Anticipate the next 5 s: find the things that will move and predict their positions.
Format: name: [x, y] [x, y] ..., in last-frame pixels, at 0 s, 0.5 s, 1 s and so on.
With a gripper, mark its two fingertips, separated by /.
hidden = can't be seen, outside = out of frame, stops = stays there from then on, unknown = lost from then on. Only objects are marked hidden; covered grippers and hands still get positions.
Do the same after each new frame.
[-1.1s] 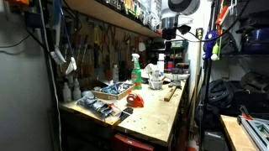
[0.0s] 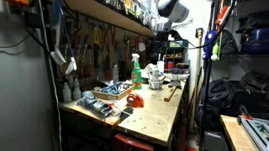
small translucent white bottle: [156, 77] [156, 77] [156, 77] [156, 77] [156, 76] [157, 72] [159, 68] [162, 65] [152, 71] [150, 79] [142, 80]
gripper: [161, 61]/[156, 60] [165, 60]/[161, 59] [161, 66]/[155, 66] [161, 71]/[155, 71] [160, 72]/[155, 73] [158, 74]/[154, 75] [159, 69]/[155, 69] [165, 60]/[164, 60] [155, 64]/[154, 65] [152, 72]/[151, 73] [142, 70]/[140, 71]

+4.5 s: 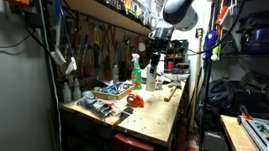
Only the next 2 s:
small translucent white bottle: [151, 78] [143, 80] [135, 82] [133, 82] [131, 83]
gripper: [153, 72]/[152, 73] [142, 70]/[140, 71] [137, 74]/[134, 76] [134, 78]/[131, 80] [136, 72]/[130, 74]

